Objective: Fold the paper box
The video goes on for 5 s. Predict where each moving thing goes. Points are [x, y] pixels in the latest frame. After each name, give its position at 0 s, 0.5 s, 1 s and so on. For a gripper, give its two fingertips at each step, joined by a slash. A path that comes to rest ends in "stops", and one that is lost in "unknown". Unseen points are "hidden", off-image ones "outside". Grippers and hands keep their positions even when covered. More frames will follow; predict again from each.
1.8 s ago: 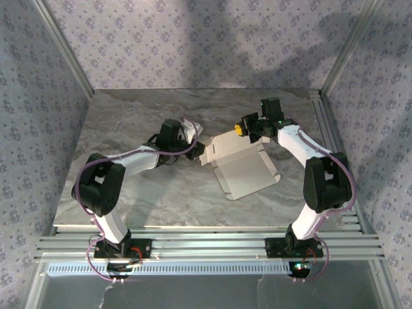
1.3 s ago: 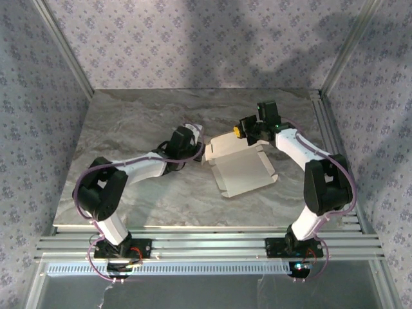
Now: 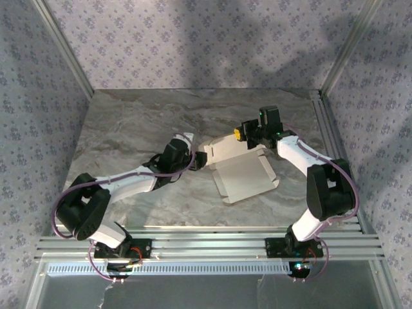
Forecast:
yellow and white paper box: [240, 167] [241, 167] [240, 168] [240, 168] [239, 169] [235, 168] [231, 165] [232, 157] [232, 149] [234, 146] [236, 144]
robot's left gripper: [192, 153]/[204, 155] [199, 162]/[205, 164] [200, 161]/[201, 161] [186, 153]/[198, 158] [197, 151]/[208, 157] [207, 152]/[207, 152] [195, 150]/[202, 150] [184, 149]/[200, 149] [163, 143]/[174, 140] [173, 142]/[182, 141] [192, 139]/[197, 141]
robot's right gripper: [235, 133]/[235, 133] [236, 134]/[236, 134] [232, 134]/[232, 134] [233, 134]/[233, 134] [233, 134]/[233, 134] [233, 134]/[233, 134] [226, 137]/[226, 137] [231, 143]/[231, 143] [228, 120]/[228, 120] [234, 125]/[234, 125] [233, 123]/[233, 123]

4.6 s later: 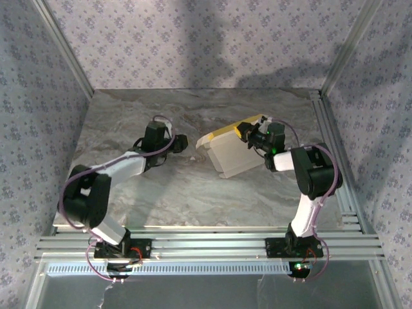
yellow and white paper box: [235, 146] [236, 144] [238, 142] [238, 143] [240, 144] [241, 144] [241, 145] [241, 145] [243, 145] stops
robot's left gripper: [179, 141]/[186, 140] [194, 139]/[199, 141] [198, 141]/[204, 145] [202, 143]/[209, 148] [205, 144]/[212, 151] [205, 147]/[213, 154] [191, 141]/[196, 145] [202, 143]/[207, 148] [208, 145]/[213, 150] [210, 144]/[215, 148] [211, 144]/[216, 147]

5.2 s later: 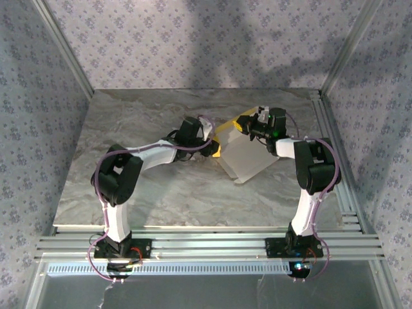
yellow and white paper box: [247, 145] [249, 145] [250, 144] [251, 143] [251, 141] [249, 141] [247, 140] [242, 141] [239, 141] [238, 141] [234, 139]
robot's left gripper: [212, 143]/[218, 146] [215, 143]/[221, 145] [216, 141]/[221, 143] [217, 140]/[219, 140] [215, 139]/[218, 139] [215, 140]/[218, 140] [213, 136]/[213, 136] [209, 135]/[209, 135] [207, 135]/[208, 135] stops

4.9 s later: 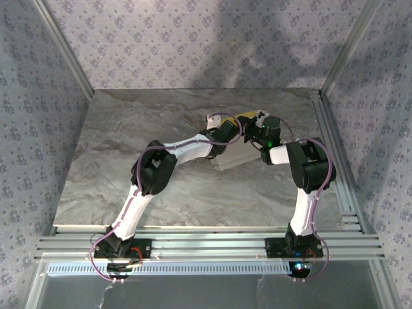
yellow and white paper box: [236, 140] [227, 135] [221, 145] [216, 155] [216, 156] [216, 155] [214, 154] [212, 153] stops
robot's left gripper: [205, 133]/[206, 133] [200, 134]/[201, 134] [190, 134]/[190, 134] [192, 139]/[193, 139] [194, 138]/[194, 138] [194, 136]/[195, 137] [192, 136]/[192, 136] [191, 135]/[192, 135] [191, 134]/[192, 134] [191, 133]/[192, 133] [184, 133]/[191, 137]
robot's right gripper: [232, 120]/[232, 120] [229, 121]/[229, 127] [253, 110]/[259, 119] [257, 129]/[267, 137] [255, 135]/[265, 142] [250, 150]/[263, 152] [242, 143]/[254, 142] [248, 132]/[256, 138] [232, 131]/[234, 139] [231, 128]/[231, 129] [231, 128]/[231, 128]

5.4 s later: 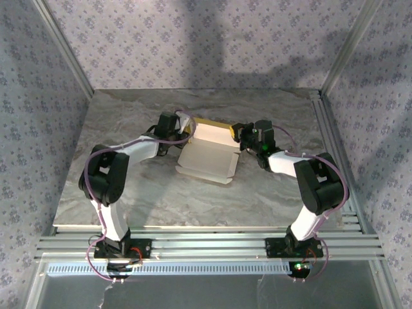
robot's left gripper: [180, 133]/[186, 136] [183, 131]/[187, 133] [192, 135]/[193, 135] [175, 131]/[180, 133] [176, 121]/[178, 120] [188, 129]/[190, 129] [188, 135]/[190, 135] [184, 128]/[190, 130] [189, 124]/[194, 127] [194, 128]/[198, 130] [196, 128]/[198, 129]

